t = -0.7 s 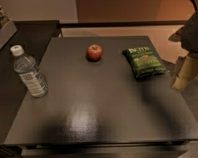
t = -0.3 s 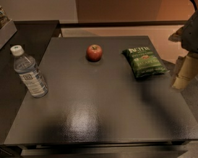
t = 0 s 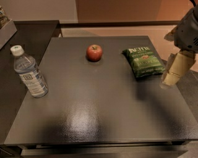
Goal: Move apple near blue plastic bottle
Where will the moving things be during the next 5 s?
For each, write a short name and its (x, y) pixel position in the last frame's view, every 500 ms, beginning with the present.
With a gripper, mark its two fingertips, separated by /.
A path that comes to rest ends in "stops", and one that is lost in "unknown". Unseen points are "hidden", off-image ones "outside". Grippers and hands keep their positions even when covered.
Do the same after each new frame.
robot gripper: (165, 86)/(165, 38) (146, 78)/(154, 36) (130, 71)/(142, 37) (116, 64)/(129, 38) (106, 61)/(119, 39) (97, 60)/(109, 40) (92, 60)/(103, 42) (90, 61)/(101, 43) (90, 61)/(97, 46) (90, 60)/(95, 47) (93, 59)/(97, 46)

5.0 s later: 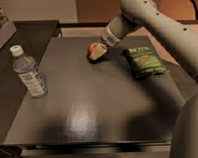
red apple: (96, 51) (93, 48) (91, 45) (85, 51) (80, 56) (74, 63) (67, 70) (64, 75) (62, 78) (60, 79) (60, 79)
robot gripper: (93, 59)/(97, 46) (91, 57)/(95, 41) (90, 55)/(93, 37) (85, 61)/(86, 42) (80, 67)/(79, 48) (75, 73)/(72, 54) (70, 80)/(66, 60) (67, 85)/(62, 66) (64, 88)/(59, 69) (64, 91)/(58, 68) (67, 97)/(57, 61)

